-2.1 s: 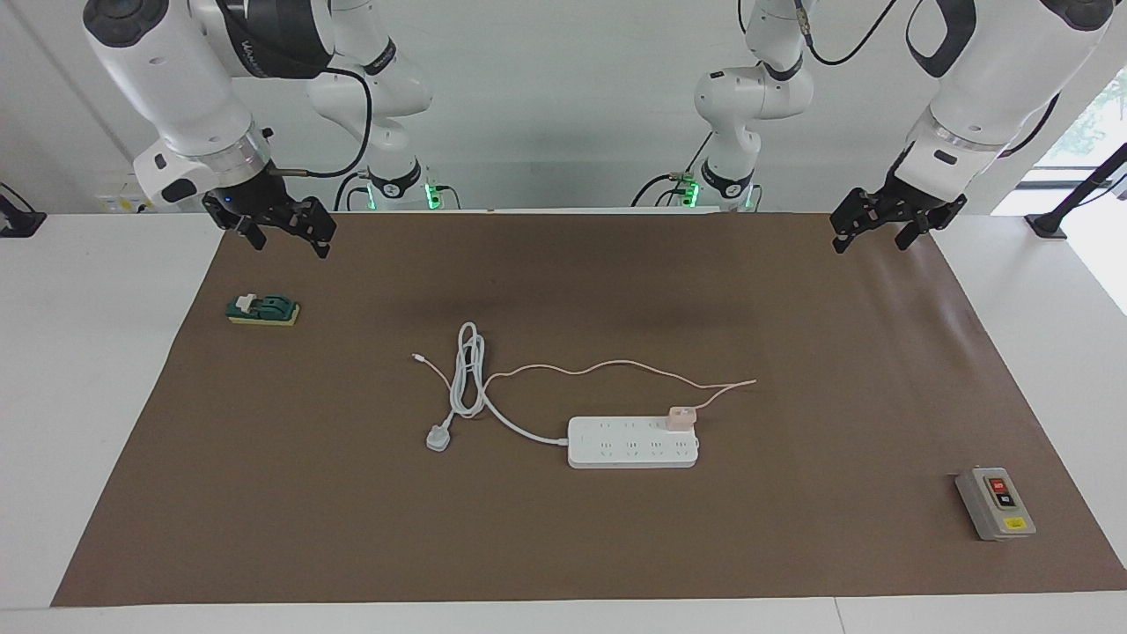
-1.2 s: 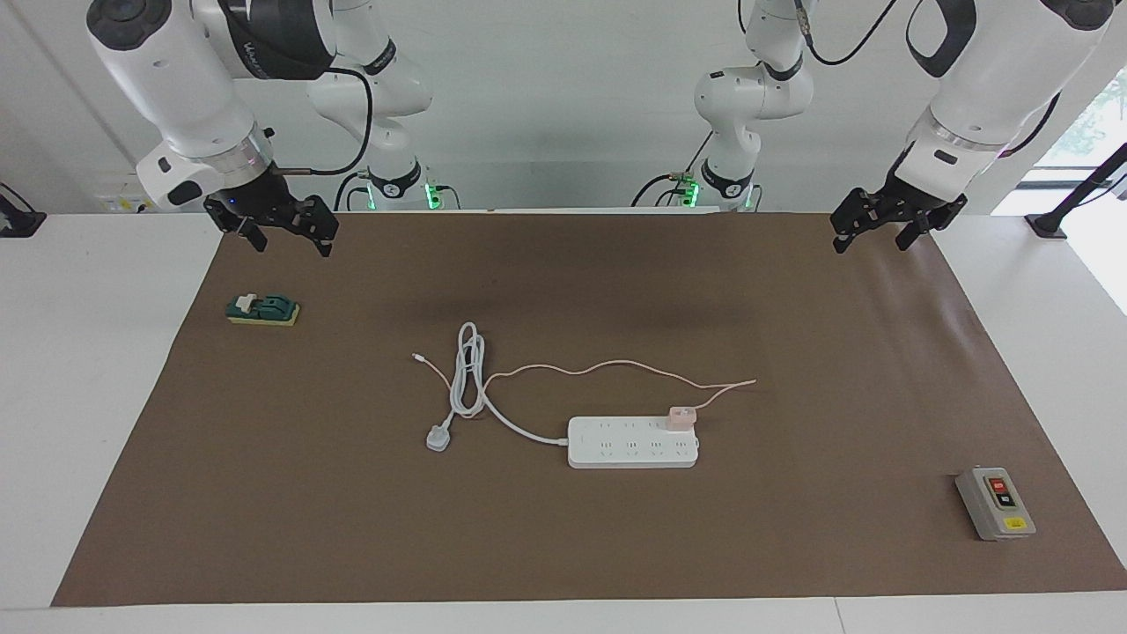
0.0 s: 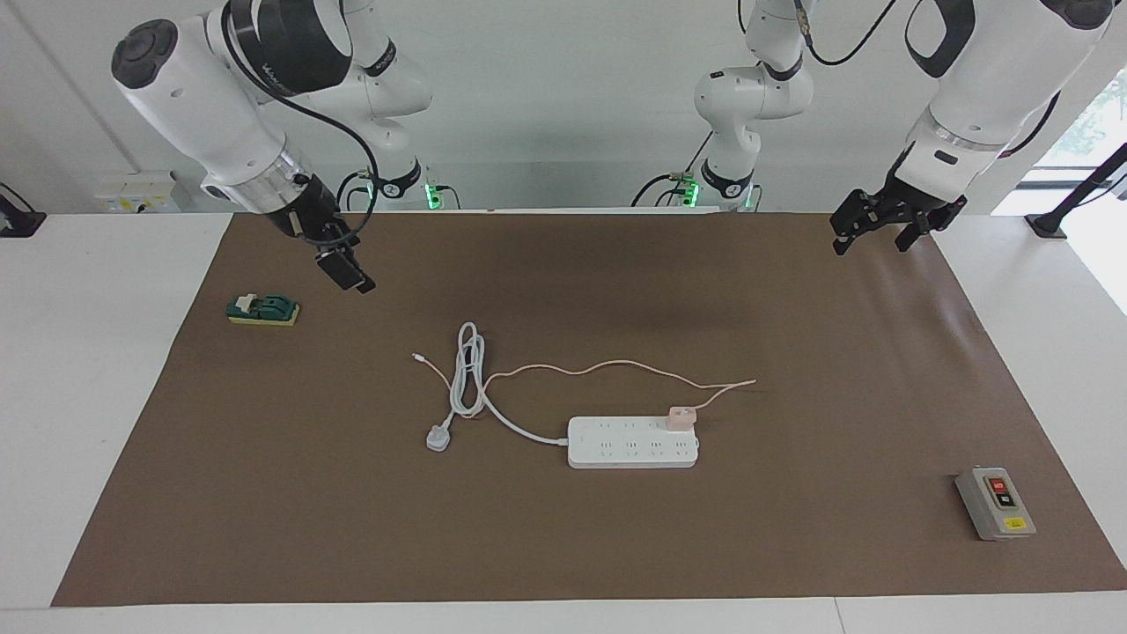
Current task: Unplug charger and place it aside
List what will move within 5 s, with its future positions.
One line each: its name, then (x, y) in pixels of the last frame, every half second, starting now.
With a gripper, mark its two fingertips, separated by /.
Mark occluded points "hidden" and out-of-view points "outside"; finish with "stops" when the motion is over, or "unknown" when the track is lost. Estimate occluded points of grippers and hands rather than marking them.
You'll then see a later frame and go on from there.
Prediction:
robot's left gripper: (842, 249)/(899, 246) (834, 263)/(887, 253) (835, 277)/(869, 249) (827, 310)/(833, 268) (793, 348)/(792, 300) (769, 379)/(759, 330) (753, 397)/(739, 347) (728, 419)/(715, 369) (709, 432)/(698, 383) (700, 432)/(690, 383) (701, 435)/(691, 387)
robot's right gripper: (354, 244)/(369, 285) (399, 289)/(399, 337) (459, 338)/(460, 386) (490, 360)/(490, 409) (506, 363)/(507, 411) (536, 375)/(539, 423) (562, 396)/(565, 444) (570, 411)/(573, 458) (578, 411)/(582, 458) stops

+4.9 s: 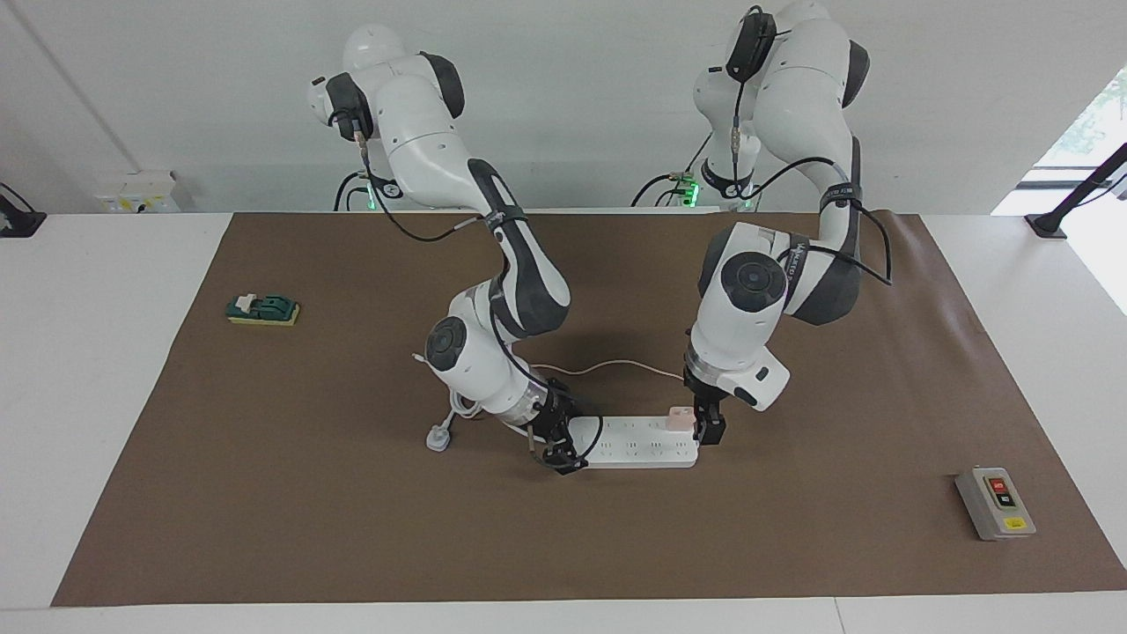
robot's left gripper: (702, 435)/(692, 387) (693, 438)/(684, 389) (692, 445)/(683, 396) (689, 449)/(681, 401) (693, 450)/(684, 402) (693, 449)/(684, 401) (690, 444)/(682, 398) (688, 439)/(681, 401) (684, 428)/(682, 412) stops

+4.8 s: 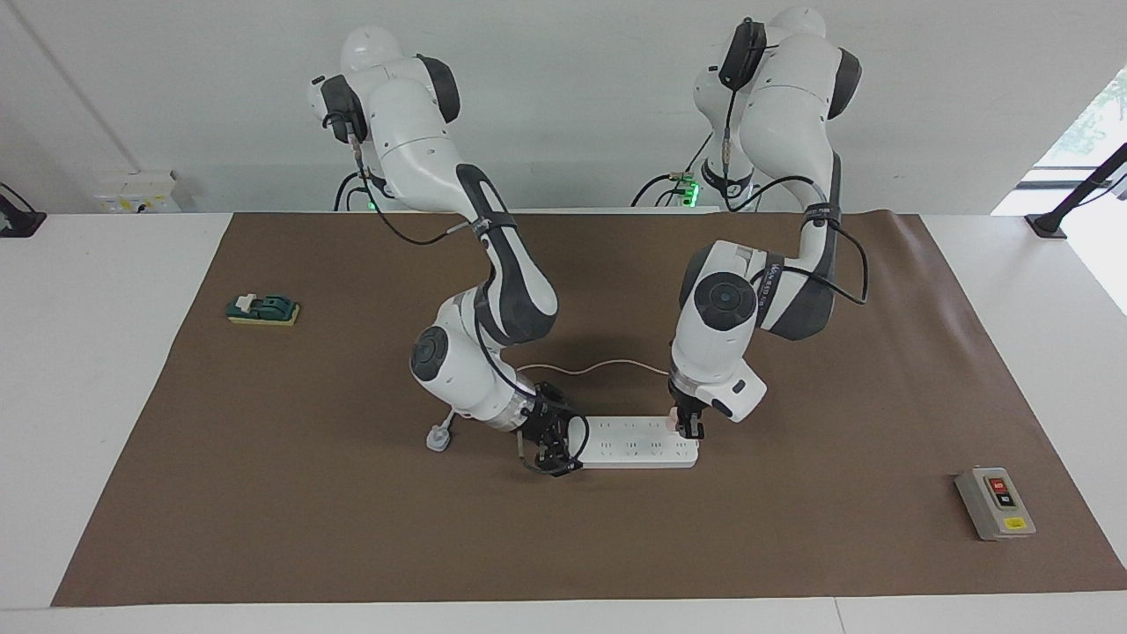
pink charger: (681, 417) (689, 414) (696, 410) (740, 389) (794, 353) (818, 312) (793, 296) (782, 308) (781, 316) (790, 331) (792, 335)
robot's left gripper: (684, 428)/(682, 412) (684, 428)/(682, 412) (710, 412)/(707, 395) (735, 400)/(734, 384) (797, 356)/(803, 342) (815, 311)/(828, 303) (788, 293)/(802, 290) (773, 313)/(786, 310) (792, 310)/(822, 304) (829, 298)/(866, 291) (890, 267)/(940, 261)
robot's right gripper: (573, 423)/(577, 465) (572, 423)/(577, 465) (573, 423)/(577, 465) (572, 422)/(577, 466) (572, 417)/(577, 464) (529, 395)/(539, 441) (404, 357)/(438, 389) (349, 319)/(398, 339) (317, 280)/(372, 294) (302, 254)/(357, 268) (292, 256)/(351, 259)

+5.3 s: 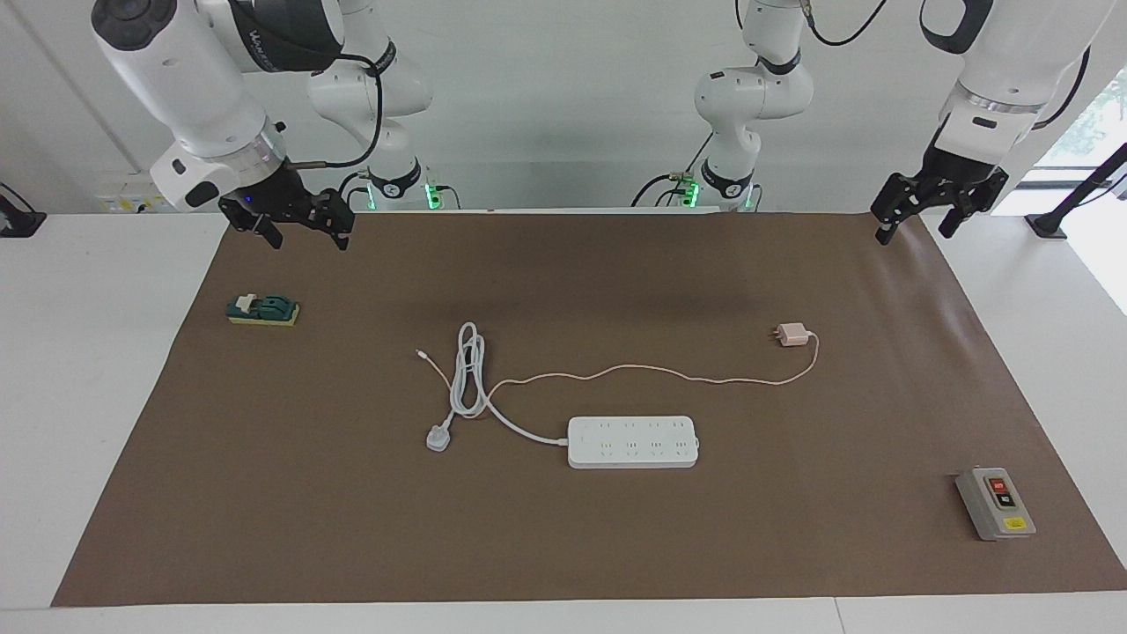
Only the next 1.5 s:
robot's left gripper: (886, 239)/(944, 233) (860, 245)/(919, 240) (842, 241)/(902, 238) (838, 238)/(897, 236)
robot's right gripper: (281, 243)/(342, 244) (273, 237)/(333, 238) (257, 234)/(319, 237) (250, 236)/(312, 239)

